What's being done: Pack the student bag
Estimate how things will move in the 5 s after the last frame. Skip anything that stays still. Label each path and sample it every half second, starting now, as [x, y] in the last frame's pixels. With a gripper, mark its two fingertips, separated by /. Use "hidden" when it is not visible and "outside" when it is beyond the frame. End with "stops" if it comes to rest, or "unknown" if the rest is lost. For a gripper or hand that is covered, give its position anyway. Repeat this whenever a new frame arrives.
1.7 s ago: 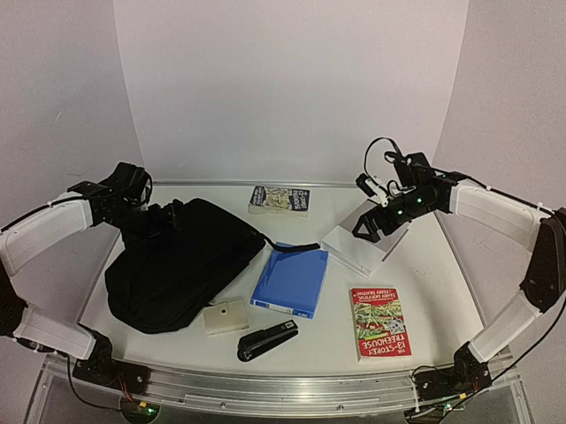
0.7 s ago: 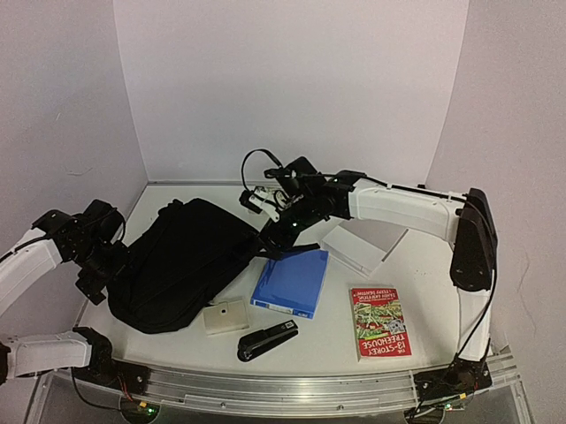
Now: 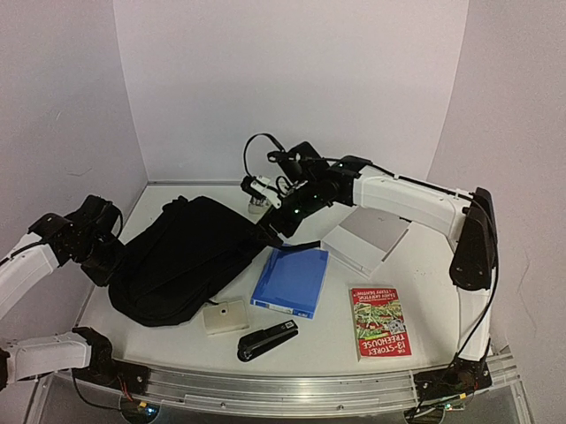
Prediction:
black backpack: [183, 259] [198, 222] [203, 203] [204, 197] [213, 186] [223, 174] [222, 178] [220, 188] [212, 210] [202, 240] [202, 241]
left gripper: [115, 279]/[118, 276] [136, 190]/[139, 188] [152, 142]/[155, 138] [162, 123]/[166, 115] [135, 148]/[156, 111] [141, 190]/[166, 159] [161, 211]/[182, 191] [179, 213]/[187, 204] [181, 220]/[188, 211] [177, 230]/[188, 217] [198, 249]/[208, 235]
right gripper: [255, 236]/[268, 244] [213, 231]/[238, 243] [195, 222]/[221, 234] [193, 209]/[212, 221] [210, 179]/[218, 188] [240, 140]/[243, 145] [254, 143]/[256, 148] [259, 158]/[261, 164] [261, 184]/[263, 189] [264, 218]/[265, 223] [264, 223]/[275, 230]

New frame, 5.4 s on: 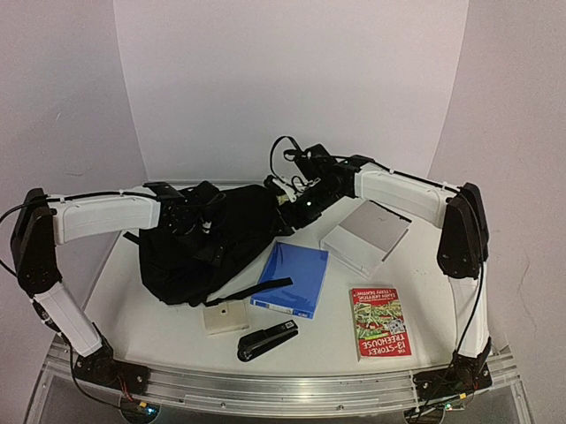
black backpack: [203, 242] [201, 243] [199, 241] [200, 242] [199, 242] [195, 244] [187, 249] [182, 251] stops
left gripper: [216, 265]/[225, 251] [197, 251]/[204, 243] [180, 236]/[183, 233] [180, 236]/[183, 233] [179, 236]/[182, 233] [168, 235]/[171, 233] [176, 240]/[182, 231] [197, 260]/[207, 245] [199, 269]/[204, 263] [205, 266]/[210, 259] [211, 273]/[222, 262]
right gripper: [264, 227]/[283, 236] [249, 238]/[266, 248] [233, 244]/[248, 254] [235, 241]/[244, 248] [237, 239]/[242, 244] [248, 237]/[252, 242] [249, 241]/[253, 245] [240, 245]/[245, 248] [248, 242]/[257, 248] [236, 250]/[250, 256] [229, 256]/[246, 261]

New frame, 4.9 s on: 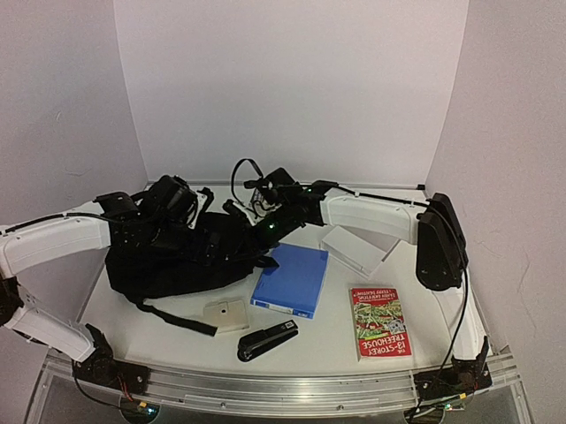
black backpack: [180, 253] [182, 253] [184, 253] [186, 252] [187, 250] [188, 247] [188, 245] [189, 246] [190, 250] [184, 253] [184, 252]
beige wallet: [225, 316] [225, 316] [225, 316] [225, 316] [225, 316] [225, 316] [225, 316] [225, 316] [222, 320] [214, 330] [214, 330]
left gripper: [210, 263]/[216, 256] [210, 289]/[229, 273] [205, 289]/[224, 275] [203, 288]/[212, 280] [201, 289]/[210, 282] [197, 293]/[217, 281] [198, 294]/[220, 282] [187, 293]/[192, 289] [188, 299]/[197, 291] [210, 307]/[227, 291] [198, 296]/[204, 291]
right gripper: [227, 257]/[245, 262] [233, 254]/[249, 260] [238, 253]/[252, 259] [253, 238]/[259, 242] [255, 235]/[258, 238] [245, 243]/[248, 246] [240, 248]/[246, 252] [256, 243]/[259, 247] [255, 245]/[258, 249] [238, 257]/[242, 261] [240, 246]/[242, 250]

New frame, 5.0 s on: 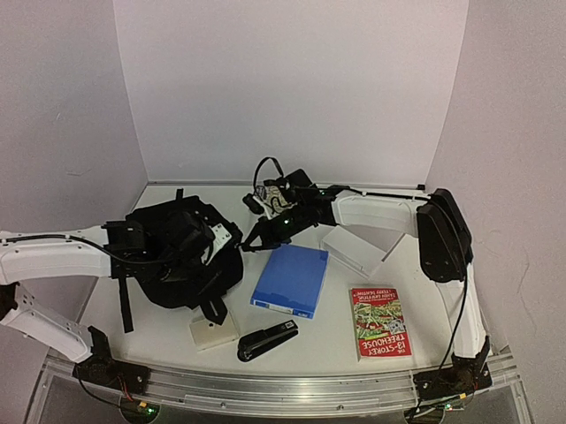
left gripper: [197, 295]/[203, 291] [180, 288]/[184, 284] [176, 291]/[180, 287] [182, 297]/[192, 287] [200, 289]/[218, 266] [199, 255]/[210, 230] [211, 247]/[222, 226] [223, 240]/[233, 222] [251, 236]/[262, 223] [298, 236]/[309, 228] [314, 236]/[325, 229]
right gripper: [240, 246]/[242, 249] [239, 237]/[241, 239] [234, 228]/[236, 231] [236, 224]/[242, 229] [246, 215]/[263, 222] [255, 226]/[276, 231] [269, 217]/[289, 222] [283, 209]/[302, 214] [317, 214]/[335, 220] [373, 233]/[389, 241] [376, 232]/[389, 240]

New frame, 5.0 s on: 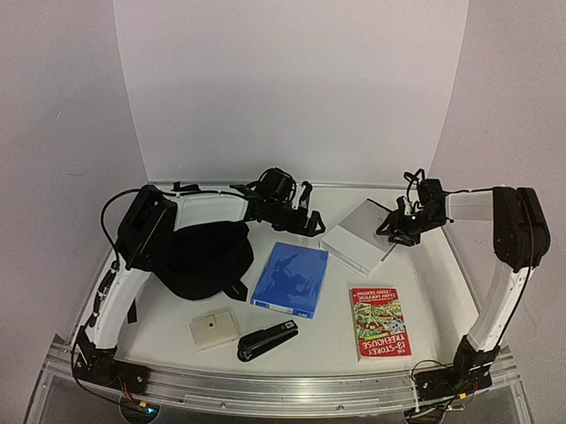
large grey and white book: [366, 237] [366, 237] [362, 228] [352, 224] [323, 240] [314, 243] [313, 240] [313, 236] [314, 228] [316, 216] [305, 207]
left gripper: [315, 236]/[325, 229] [321, 238]/[332, 231] [321, 240]/[329, 234] [317, 246]/[323, 240] [298, 264]/[306, 258] [283, 249]/[298, 241] [281, 238]/[297, 229] [286, 239]/[300, 230] [287, 233]/[301, 225] [288, 220]/[302, 211] [285, 223]/[298, 210]
right gripper: [376, 232]/[389, 240] [378, 250]/[391, 259] [378, 240]/[385, 246] [373, 235]/[377, 239] [349, 250]/[353, 253] [340, 252]/[346, 258] [339, 248]/[348, 256] [338, 245]/[347, 253] [337, 239]/[347, 247] [342, 215]/[358, 228] [361, 190]/[379, 203]

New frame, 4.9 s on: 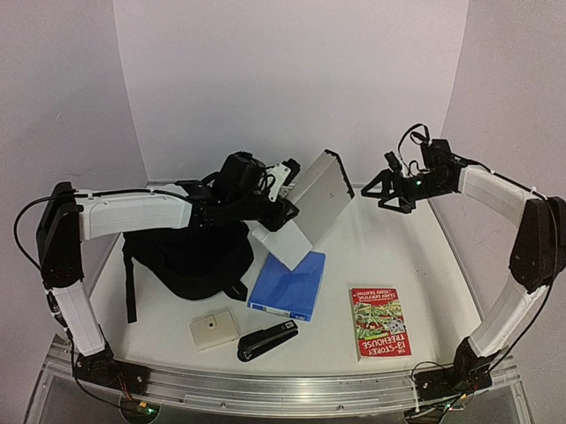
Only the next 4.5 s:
large grey and white book: [304, 209] [308, 195] [313, 210] [315, 212] [315, 211] [312, 207] [318, 193] [331, 174] [335, 206] [321, 256]
left gripper: [285, 223]/[299, 211] [287, 225]/[296, 204] [300, 242]/[304, 220] [302, 247]/[306, 224] [303, 248]/[307, 226] [303, 245]/[308, 223] [287, 237]/[301, 221] [260, 227]/[288, 217] [237, 230]/[265, 201] [237, 226]/[266, 218]
right gripper: [361, 193]/[378, 205] [364, 177]/[379, 194] [363, 181]/[379, 198] [358, 199]/[377, 216] [349, 212]/[375, 232] [351, 205]/[372, 219] [358, 191]/[376, 201] [370, 175]/[383, 181] [377, 202]/[386, 206] [365, 240]/[375, 243]

